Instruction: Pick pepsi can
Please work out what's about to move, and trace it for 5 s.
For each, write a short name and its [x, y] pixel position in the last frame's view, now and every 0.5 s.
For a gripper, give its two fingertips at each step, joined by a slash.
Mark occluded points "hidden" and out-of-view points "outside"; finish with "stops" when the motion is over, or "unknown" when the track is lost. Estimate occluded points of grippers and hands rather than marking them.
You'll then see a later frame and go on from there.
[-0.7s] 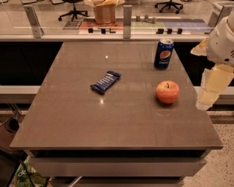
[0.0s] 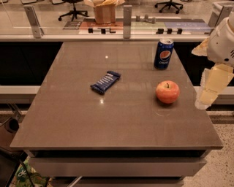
white robot gripper with yellow fingers: [200, 106]/[194, 52] [198, 104]/[204, 54] [196, 102]/[215, 55] [202, 94]/[224, 53] [207, 87]/[233, 51] [196, 80]/[231, 48] [185, 73]/[223, 46] [175, 68]/[212, 44] [165, 66]/[201, 45] [158, 64]/[192, 45] [155, 62]/[186, 45]

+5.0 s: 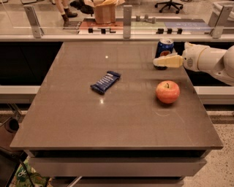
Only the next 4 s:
blue Pepsi can: [163, 54] [163, 54] [163, 54] [165, 53] [165, 51] [164, 51] [164, 47] [165, 40] [165, 33]
white robot gripper with yellow fingers: [155, 62]/[186, 45] [158, 60]/[189, 42] [158, 55]/[186, 39] [159, 50]/[177, 38] [160, 47]/[170, 39] [159, 47]/[169, 39] [159, 43]/[169, 35] [159, 37]/[169, 28] [159, 30]/[169, 20]

